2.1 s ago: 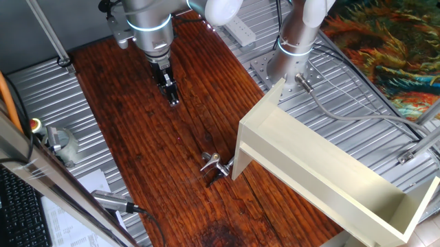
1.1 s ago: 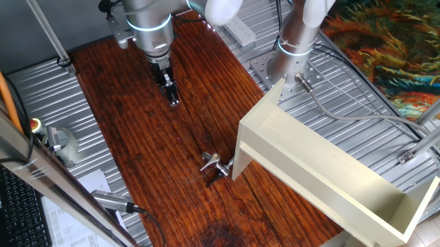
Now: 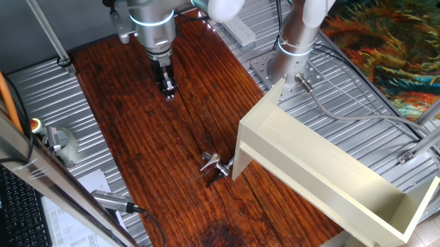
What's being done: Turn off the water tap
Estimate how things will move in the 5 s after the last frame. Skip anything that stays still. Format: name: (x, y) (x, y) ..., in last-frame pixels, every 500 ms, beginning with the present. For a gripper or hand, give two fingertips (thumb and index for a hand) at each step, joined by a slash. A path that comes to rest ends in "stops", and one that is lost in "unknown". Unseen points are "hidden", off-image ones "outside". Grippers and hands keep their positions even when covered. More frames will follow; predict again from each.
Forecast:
gripper: (167, 99)/(164, 91) (164, 96)/(164, 96) (163, 107)/(163, 107) (165, 126)/(165, 126) (172, 135)/(172, 135) (173, 140)/(173, 140) (173, 139)/(173, 139) (174, 139)/(174, 139) (176, 143)/(176, 143) (185, 157)/(185, 157) (192, 165)/(192, 165)

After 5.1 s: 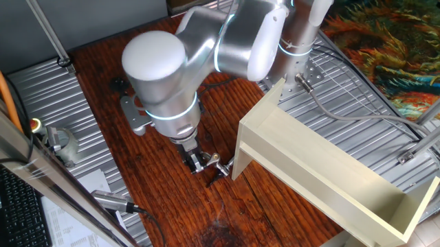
human hand with wristwatch: outside outside outside (47, 245)/(55, 231) (106, 226)/(119, 215) (181, 209)/(197, 193) (196, 209)/(212, 193) (198, 210)/(212, 190) stops
gripper: (193, 166)/(193, 166) (195, 167)/(195, 167) (198, 170)/(198, 170) (204, 171)/(204, 171) (203, 171)/(203, 171) (203, 170)/(203, 170) (205, 173)/(205, 173) (205, 174)/(205, 174) (205, 173)/(205, 173) (203, 174)/(203, 174) (201, 174)/(201, 174)

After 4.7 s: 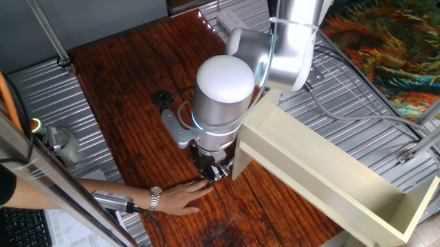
human hand with wristwatch: (200, 209)/(214, 188) (200, 209)/(214, 188) (200, 206)/(214, 188) (201, 204)/(214, 188) (201, 206)/(214, 188) (201, 207)/(213, 188) (201, 208)/(213, 188) (201, 209)/(213, 187) (198, 209)/(212, 193) (135, 215)/(157, 202) outside
gripper: (202, 174)/(202, 174) (200, 172)/(200, 172) (197, 167)/(197, 167) (195, 162)/(195, 162) (195, 158)/(195, 158) (196, 153)/(196, 153) (198, 148)/(198, 148) (197, 148)/(197, 148) (193, 151)/(193, 151) (196, 139)/(196, 139) (197, 125)/(197, 125)

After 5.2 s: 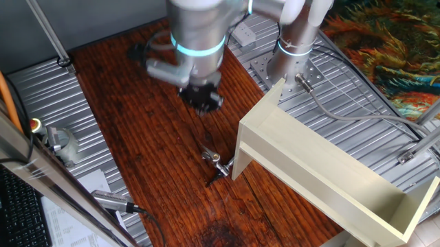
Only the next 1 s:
gripper: (199, 115)/(199, 115) (198, 101)/(198, 101) (193, 102)/(193, 102)

